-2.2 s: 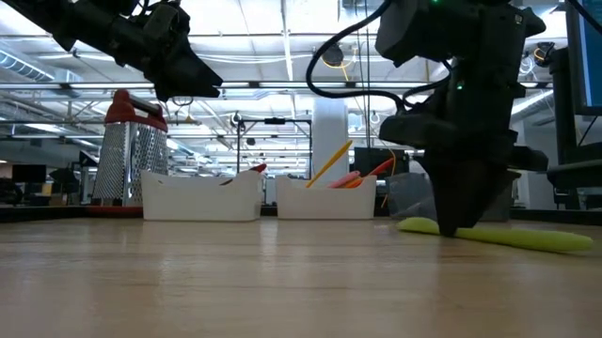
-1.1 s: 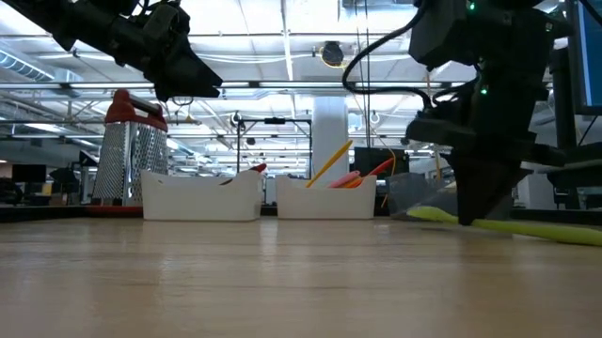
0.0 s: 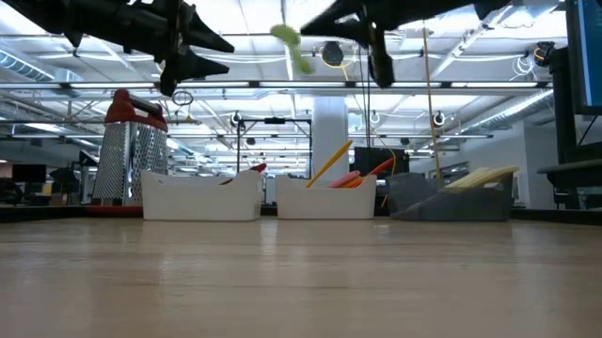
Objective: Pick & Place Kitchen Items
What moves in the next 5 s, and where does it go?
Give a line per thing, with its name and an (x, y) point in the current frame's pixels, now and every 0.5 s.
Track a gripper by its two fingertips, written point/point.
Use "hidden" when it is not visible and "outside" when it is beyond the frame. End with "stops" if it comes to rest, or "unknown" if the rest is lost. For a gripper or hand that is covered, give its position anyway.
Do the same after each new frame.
green spatula: (293, 48) (292, 126) (291, 203) (291, 219) (291, 219) (291, 219) (291, 219) (291, 219) (291, 219) (293, 219) (349, 207)
robot's left gripper: (231, 69)/(235, 50) (229, 77)/(235, 59) (229, 79)/(234, 61) (207, 64)/(209, 47) (188, 70)/(190, 54) (188, 72)/(190, 57) (188, 72)/(189, 58) (188, 72)/(189, 58) (185, 78)/(187, 65) stops
robot's right gripper: (303, 40)/(303, 41) (299, 44)/(299, 45) (300, 59)/(300, 60) (287, 56)/(294, 69) (272, 127)/(286, 135) (279, 159)/(298, 168) (289, 174)/(310, 183) (288, 192)/(310, 201) (331, 262)/(352, 258) (351, 269)/(357, 267) (362, 214)/(367, 214)

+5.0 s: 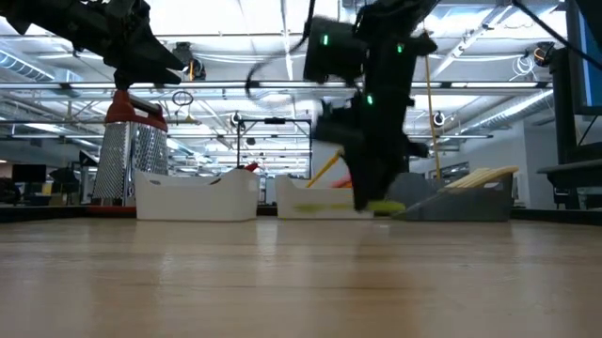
green spatula: (349, 207) (321, 156) (294, 105) (273, 61) (278, 45) (281, 31) (277, 25) (270, 37) (267, 38) (265, 45) (262, 58)
robot's left gripper: (184, 81)/(186, 69) (186, 76)/(189, 62) (209, 61)/(212, 42) (248, 48)/(252, 28) (262, 54)/(265, 31) (280, 42)/(284, 19) (280, 38)/(283, 14) (278, 41)/(282, 18) (275, 37)/(276, 34) (274, 46)/(275, 43) (271, 58)/(272, 56)
robot's right gripper: (362, 214)/(367, 214) (340, 126)/(343, 127) (289, 81)/(292, 83) (286, 74)/(287, 77) (293, 47)/(293, 51) (290, 41)/(291, 45) (286, 31)/(287, 36) (277, 51)/(279, 55) (273, 42)/(275, 44) (275, 50)/(282, 58) (307, 96)/(311, 100)

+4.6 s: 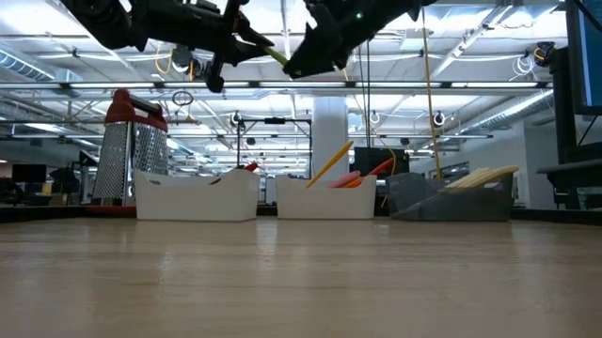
green spatula: (264, 47) (262, 61) (263, 73) (262, 75) (252, 103) (245, 116) (236, 131) (232, 140) (232, 148) (234, 160) (237, 164)
robot's left gripper: (273, 47)/(274, 44) (270, 59)/(271, 57) (274, 77)/(275, 74) (273, 78)/(274, 75) (262, 90)/(263, 87) (262, 115)/(262, 112) (259, 127)/(259, 125) (249, 140)/(248, 138) (247, 147)/(247, 140) (251, 136)/(248, 121) (262, 100)/(255, 83)
robot's right gripper: (281, 63)/(288, 70) (312, 101)/(315, 103) (330, 110)/(333, 110) (339, 93)/(341, 93) stops

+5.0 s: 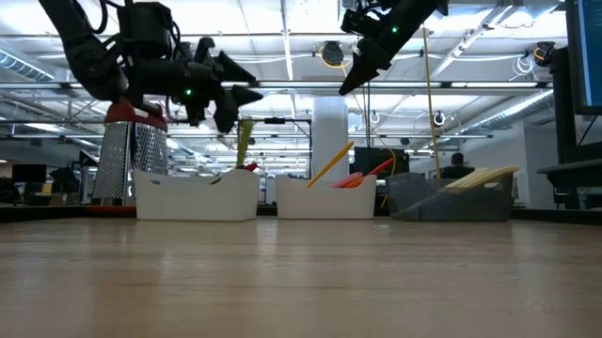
green spatula: (237, 164) (242, 176) (239, 178) stops
robot's left gripper: (262, 100)/(255, 83) (259, 36)/(248, 17) (239, 9)/outside (170, 57)/(182, 37) (124, 74)/(138, 59) (122, 91)/(137, 77) (132, 93)/(145, 78) (131, 94)/(140, 77) (145, 101)/(143, 79) (142, 110)/(136, 93) (143, 103)/(136, 85)
robot's right gripper: (340, 94)/(343, 93) (340, 94)/(343, 93) (347, 99)/(348, 98) (348, 79)/(350, 84) (374, 67)/(378, 75) (425, 66)/(432, 77) (430, 67)/(432, 81) (453, 71)/(453, 87) (454, 77)/(455, 92) (455, 88)/(456, 102) (455, 89)/(456, 103)

